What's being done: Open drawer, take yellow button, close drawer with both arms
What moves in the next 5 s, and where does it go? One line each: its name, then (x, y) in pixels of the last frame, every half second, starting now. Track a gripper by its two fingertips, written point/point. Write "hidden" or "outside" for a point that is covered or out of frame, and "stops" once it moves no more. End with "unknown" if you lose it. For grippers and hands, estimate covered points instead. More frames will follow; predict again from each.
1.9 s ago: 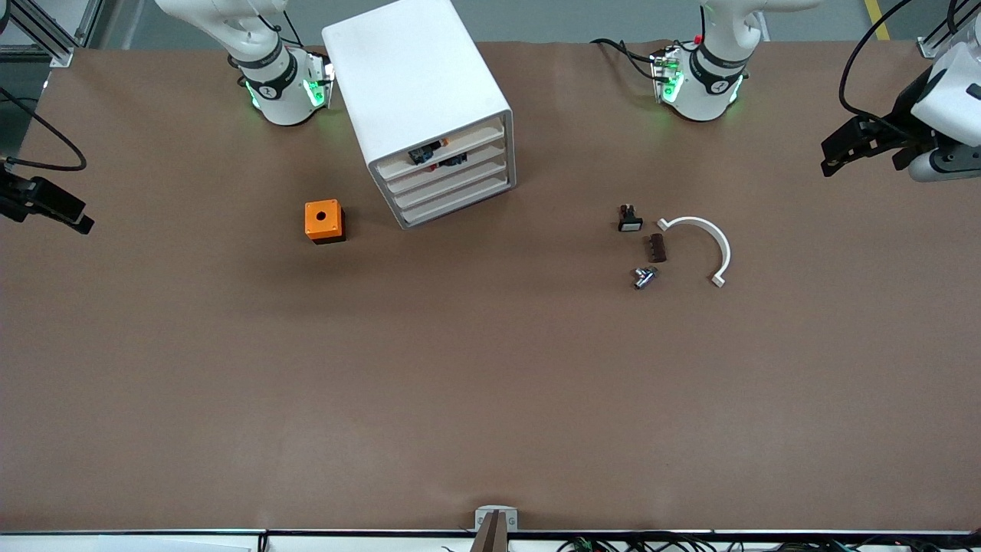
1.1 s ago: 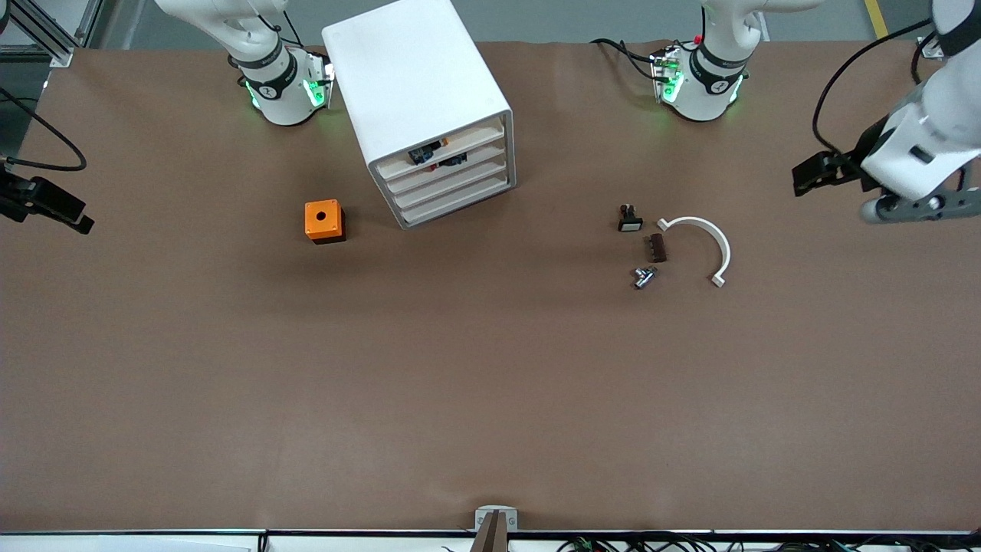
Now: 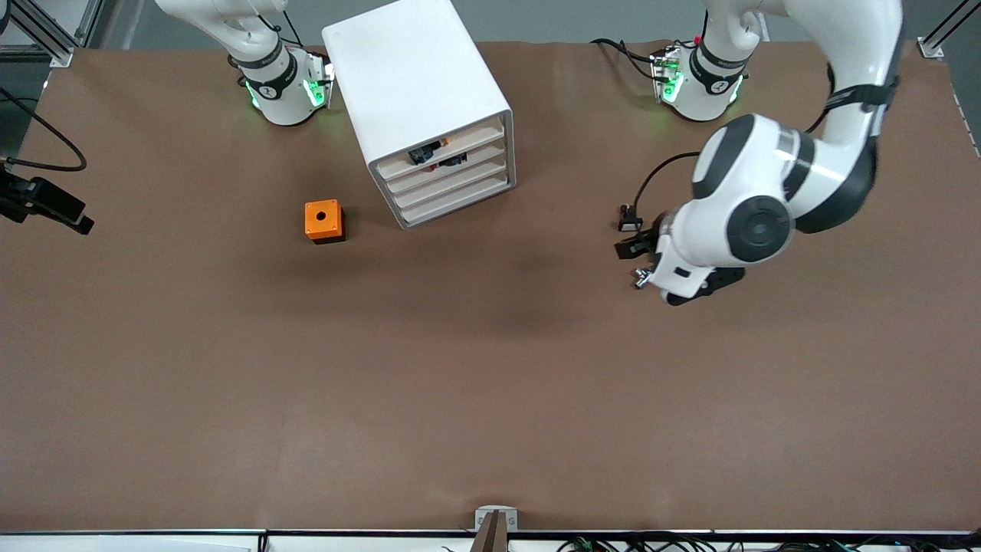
yellow button with dark body: (428, 152) (428, 152) (428, 152) (428, 152) (428, 152) (428, 153) (430, 155) (439, 173) (454, 204) stops
white drawer: (420, 104) (420, 104) (420, 104) (420, 104) (420, 104) (421, 106) (422, 109) (431, 127) (446, 158) stops
robot's left gripper: (628, 245)/(673, 227) (556, 249)/(589, 219) (508, 231)/(522, 191) (482, 208)/(480, 167) (472, 192)/(462, 157) (469, 169)/(461, 140) (462, 149)/(460, 143) (476, 181)/(475, 175) (489, 209)/(487, 202) (521, 262)/(510, 226) (591, 305)/(587, 254)
robot's right gripper: (27, 217)/(88, 228) (27, 217)/(88, 229) (27, 217)/(88, 229) (27, 217)/(88, 229) (28, 217)/(88, 228) (27, 217)/(88, 228) (27, 217)/(87, 228) (27, 217)/(87, 228) (27, 217)/(87, 228) (29, 220)/(88, 231) (101, 209)/(147, 237)

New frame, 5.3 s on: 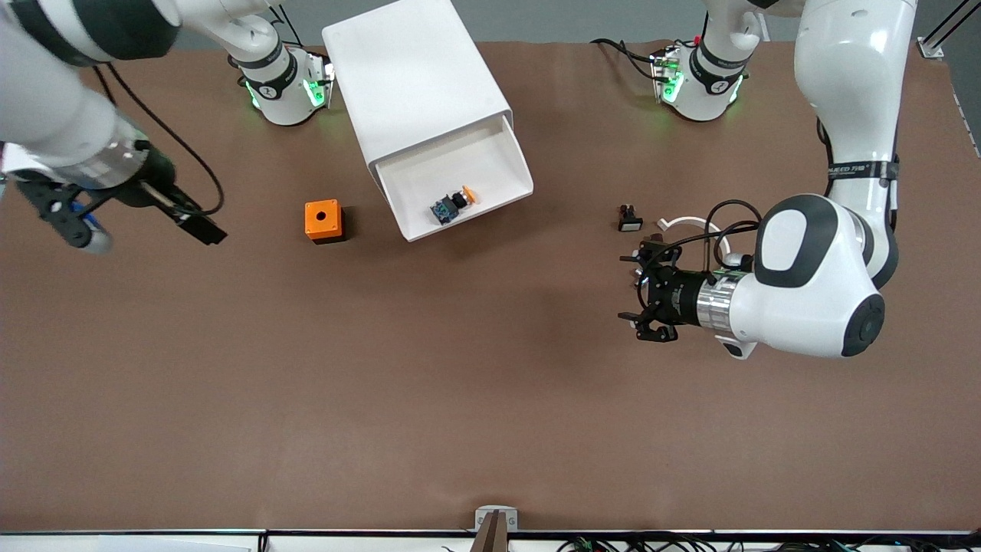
yellow button with dark body: (454, 204) (454, 204) (454, 204) (454, 204) (454, 204) (438, 203) (356, 227) (266, 266) (191, 305) (196, 333) (215, 337)
white drawer: (446, 158) (446, 158) (446, 158) (446, 158) (446, 158) (446, 158) (446, 158) (443, 151) (437, 140) (424, 114) (420, 105)
robot's left gripper: (621, 313)/(622, 261) (646, 307)/(665, 258) (652, 294)/(689, 256) (649, 291)/(691, 259) (608, 284)/(651, 257) (569, 284)/(614, 264) (527, 268)/(571, 253) (488, 240)/(529, 223) (464, 212)/(505, 196) (447, 185)/(487, 170) (442, 176)/(482, 161)
robot's right gripper: (181, 200)/(218, 237) (309, 200)/(332, 243) (410, 195)/(426, 236) (435, 197)/(452, 236) (444, 201)/(455, 224) (436, 197)/(445, 214) (343, 224)/(357, 240) (219, 268)/(239, 278) (159, 316)/(179, 318) (184, 342)/(203, 342) (204, 345)/(222, 345)

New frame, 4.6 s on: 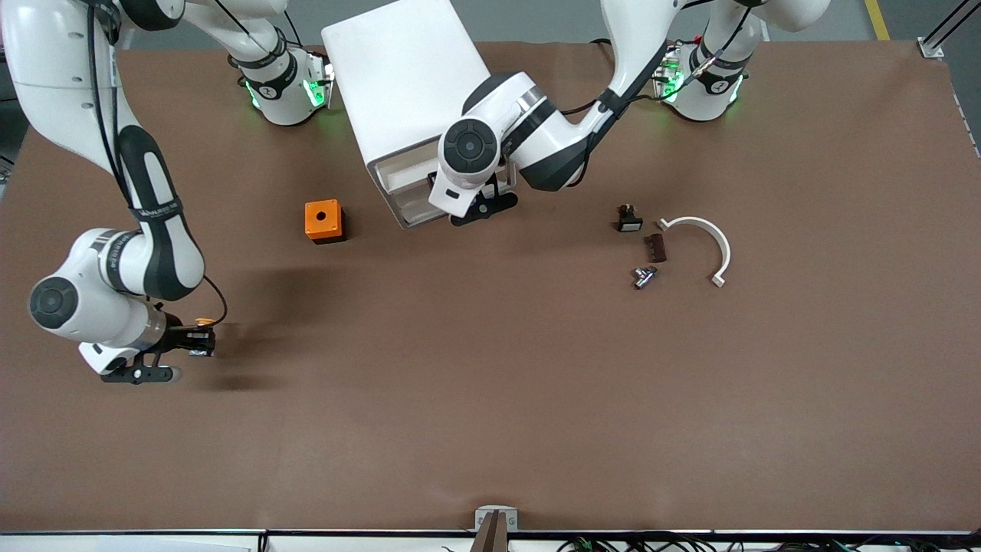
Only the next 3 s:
robot's left gripper: (445, 182)/(485, 167) (443, 175)/(482, 161) (441, 170)/(480, 156) (459, 201)/(499, 183) (599, 301)/(636, 269) (707, 313)/(748, 281) (781, 248)/(838, 228)
robot's right gripper: (190, 345)/(208, 345) (204, 345)/(224, 345) (182, 345)/(221, 346) (130, 321)/(175, 321) (78, 269)/(128, 274) (37, 215)/(91, 224) (18, 206)/(76, 215)

